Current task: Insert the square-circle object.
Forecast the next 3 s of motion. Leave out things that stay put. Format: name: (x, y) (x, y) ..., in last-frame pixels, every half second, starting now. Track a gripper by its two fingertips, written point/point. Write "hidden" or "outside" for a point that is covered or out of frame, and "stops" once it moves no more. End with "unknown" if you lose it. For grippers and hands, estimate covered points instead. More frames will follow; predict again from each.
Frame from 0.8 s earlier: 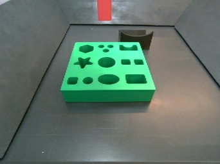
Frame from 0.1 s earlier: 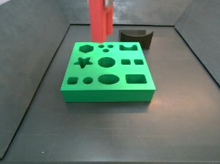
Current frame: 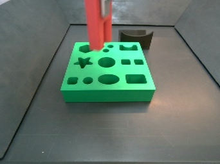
red square-circle peg: (99, 21) (92, 35) (87, 48) (81, 57) (78, 61) stops
gripper: (107, 13)/(89, 11) (96, 39)/(84, 34) (85, 50)/(80, 42) (79, 62)/(80, 52) (69, 65)/(73, 55) (72, 66)/(75, 56) (68, 67)/(71, 57)

